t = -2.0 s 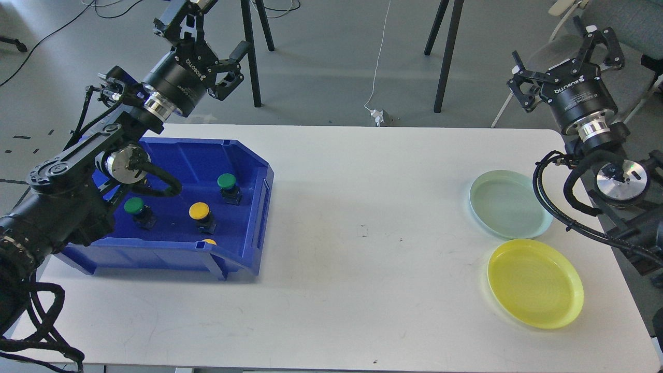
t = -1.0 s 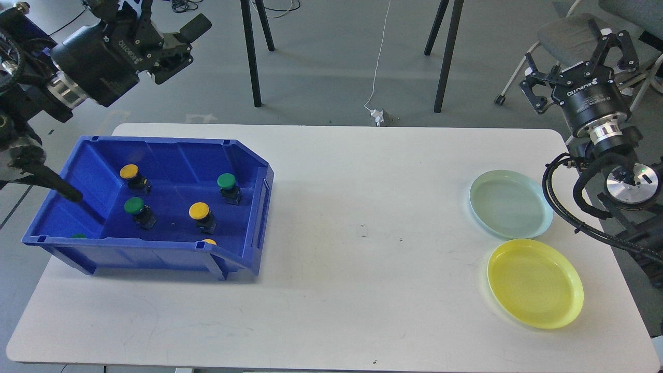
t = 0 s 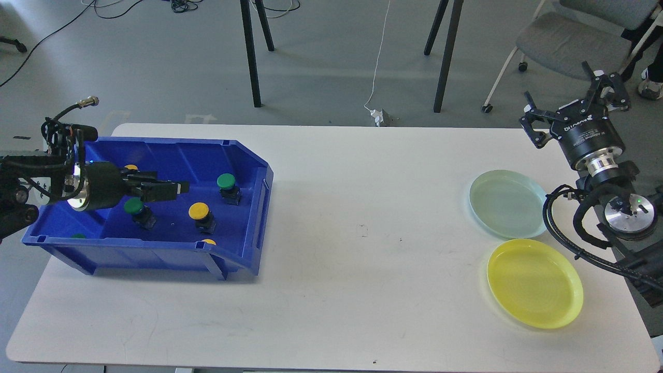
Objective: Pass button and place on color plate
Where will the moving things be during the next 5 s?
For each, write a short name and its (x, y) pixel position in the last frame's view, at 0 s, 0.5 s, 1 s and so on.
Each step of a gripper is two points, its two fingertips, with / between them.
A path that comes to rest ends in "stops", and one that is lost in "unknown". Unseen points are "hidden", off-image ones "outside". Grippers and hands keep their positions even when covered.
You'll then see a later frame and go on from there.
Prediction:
yellow push button: (202, 218) (202, 218) (202, 218) (202, 218) (203, 217) (204, 211) (231, 127) (344, 89) stops
robot's left gripper: (181, 187)/(150, 179) (200, 191)/(170, 183) (211, 205)/(181, 197) (215, 216)/(186, 208) (210, 214)/(194, 210) (204, 208)/(202, 208) (221, 111)/(220, 112) (336, 80)/(335, 82) stops
robot's right gripper: (582, 64)/(529, 91) (583, 68)/(531, 95) (582, 75)/(530, 101) (582, 80)/(530, 106) (582, 84)/(531, 109) (586, 85)/(534, 110) (626, 77)/(570, 100) (521, 56)/(484, 99) (417, 52)/(384, 100) (379, 57)/(354, 105) (367, 66)/(349, 101)

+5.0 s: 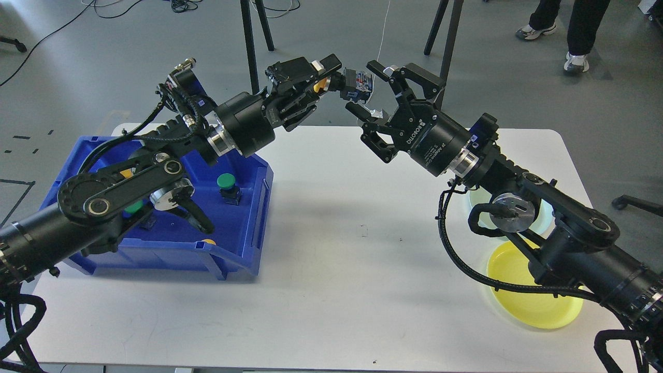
yellow push button: (345, 84) (344, 83) (344, 84) (375, 95) (520, 142) (563, 220) (555, 267) (554, 278) (550, 283) stops
robot's left gripper: (336, 76)/(336, 79) (336, 76)/(336, 80) (336, 71)/(335, 84) (334, 65)/(332, 95) (334, 65)/(332, 94) (333, 64)/(332, 94) (333, 62)/(331, 93) (325, 57)/(325, 90) (213, 42)/(213, 74) (155, 179)/(127, 176) (158, 196)/(127, 191)
robot's right gripper: (367, 66)/(348, 101) (358, 67)/(347, 88) (352, 74)/(349, 79) (366, 86)/(366, 87) (526, 139)/(525, 139) (574, 225)/(573, 226) (580, 257)/(559, 282) (604, 246)/(563, 275) (655, 106)/(590, 137) (632, 90)/(569, 122) (632, 95)/(569, 127)

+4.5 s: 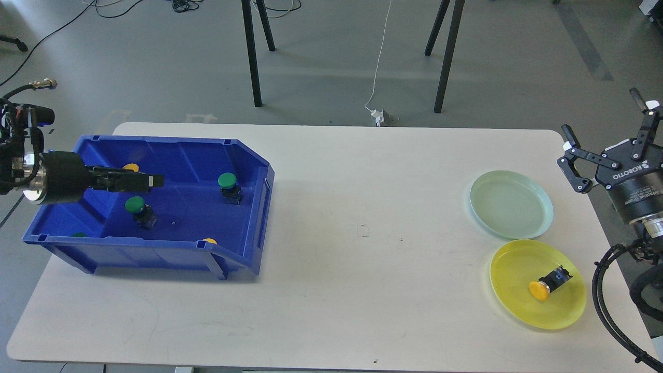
green push button: (140, 213) (140, 213) (140, 213) (140, 213) (140, 213) (142, 212) (145, 208) (180, 153) (294, 108) (334, 134) (334, 131)
robot's left gripper: (155, 180)/(126, 177) (158, 196)/(126, 191) (153, 195)/(121, 190) (150, 202)/(118, 196) (152, 206)/(121, 200) (146, 212)/(124, 208) (137, 209)/(136, 209) (162, 153)/(162, 153) (274, 107)/(274, 108) (319, 137)/(319, 138) (318, 131)/(318, 132)
robot's right gripper: (632, 90)/(568, 123) (631, 95)/(569, 128) (629, 102)/(567, 133) (629, 107)/(568, 138) (630, 110)/(568, 141) (629, 112)/(568, 143) (630, 117)/(569, 148) (629, 118)/(568, 150) (621, 114)/(565, 150) (494, 110)/(462, 155) (404, 108)/(388, 150)

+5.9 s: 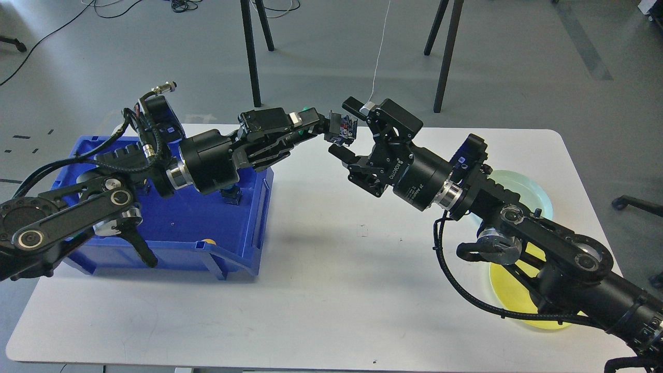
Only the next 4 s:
green push button: (331, 125) (329, 125) (336, 119) (351, 109) (414, 113) (496, 122) (563, 167) (540, 191) (503, 208)
robot's left gripper: (314, 128)/(314, 130) (312, 128)/(312, 130) (313, 124)/(311, 135) (310, 117)/(306, 141) (303, 106)/(301, 135) (303, 90)/(303, 120) (307, 90)/(307, 121) (308, 92)/(309, 123) (303, 86)/(305, 118)
robot's right gripper: (345, 104)/(332, 144) (335, 108)/(326, 133) (329, 121)/(328, 121) (348, 111)/(348, 111) (391, 96)/(391, 96) (489, 76)/(489, 77) (574, 166)/(574, 166) (542, 178)/(548, 199) (523, 156)/(526, 187)

